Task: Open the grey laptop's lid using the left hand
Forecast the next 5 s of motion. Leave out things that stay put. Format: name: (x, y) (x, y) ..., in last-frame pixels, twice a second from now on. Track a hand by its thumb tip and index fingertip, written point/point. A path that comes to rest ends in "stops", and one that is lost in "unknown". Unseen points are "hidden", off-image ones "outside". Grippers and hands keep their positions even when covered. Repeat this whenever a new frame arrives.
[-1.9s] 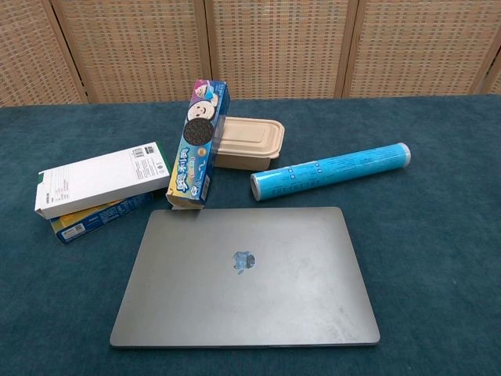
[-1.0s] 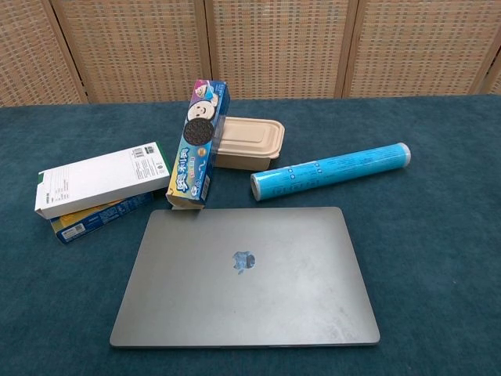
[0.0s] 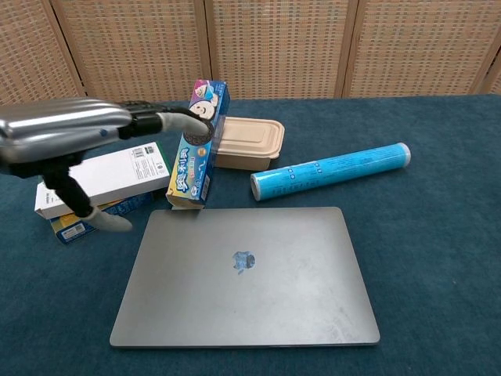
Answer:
grey laptop: (245, 277) (245, 277) (245, 277) (245, 277) (245, 277) (245, 277) (247, 275) (251, 266) (253, 248) (252, 234) (251, 234)
blue Oreo box: (199, 144) (199, 144) (199, 144) (199, 144) (199, 144) (199, 144) (199, 144) (198, 141) (193, 128) (189, 117) (189, 117)
left robot hand: (130, 227)/(207, 131) (204, 287)/(289, 195) (239, 329)/(330, 242) (250, 351)/(342, 268) (253, 357)/(344, 276) (253, 357)/(339, 278) (259, 352)/(341, 279) (272, 323)/(343, 269) (272, 268)/(341, 210) (269, 215)/(334, 150) (265, 202)/(328, 136)

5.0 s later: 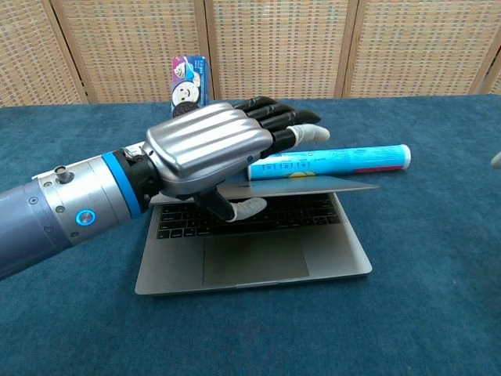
grey laptop: (251, 234) (250, 235) (248, 233) (247, 230) (246, 223) (244, 218) (243, 217) (243, 217) (242, 216) (241, 210) (237, 192)
left robot hand: (265, 202)/(328, 136) (258, 191)/(319, 122) (253, 184)/(312, 114) (251, 178)/(307, 106) (240, 168)/(291, 97) (230, 164)/(279, 95) (226, 164)/(273, 97) (224, 165)/(269, 100) (220, 164)/(263, 99) (216, 155)/(257, 91) (208, 128)/(243, 65)
right robot hand: (499, 243)/(492, 163) (464, 269)/(407, 186) (430, 293)/(373, 205) (385, 306)/(332, 211) (372, 310)/(324, 215) (373, 314)/(330, 218) (375, 324)/(331, 226) (365, 329)/(317, 232) (359, 331)/(309, 237) (359, 335)/(306, 244) (355, 338)/(301, 248)

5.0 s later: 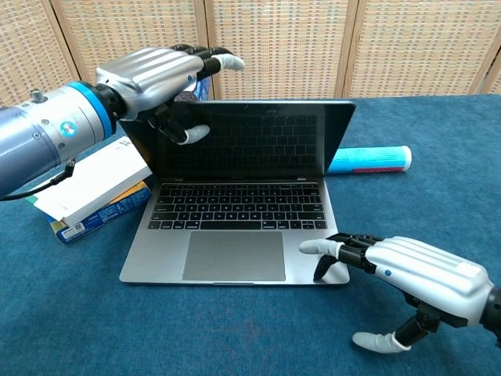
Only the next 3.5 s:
grey laptop: (237, 192) (236, 175) (236, 173) stops
left robot hand: (208, 128)/(243, 65) (198, 97)/(230, 36) (178, 87)/(207, 31) (161, 78)/(187, 21) (123, 75)/(147, 6) (39, 93)/(66, 19) outside outside
right robot hand: (355, 338)/(301, 248) (355, 338)/(301, 248) (357, 338)/(302, 248) (358, 330)/(303, 239) (376, 284)/(323, 189) (441, 225)/(395, 132) outside outside

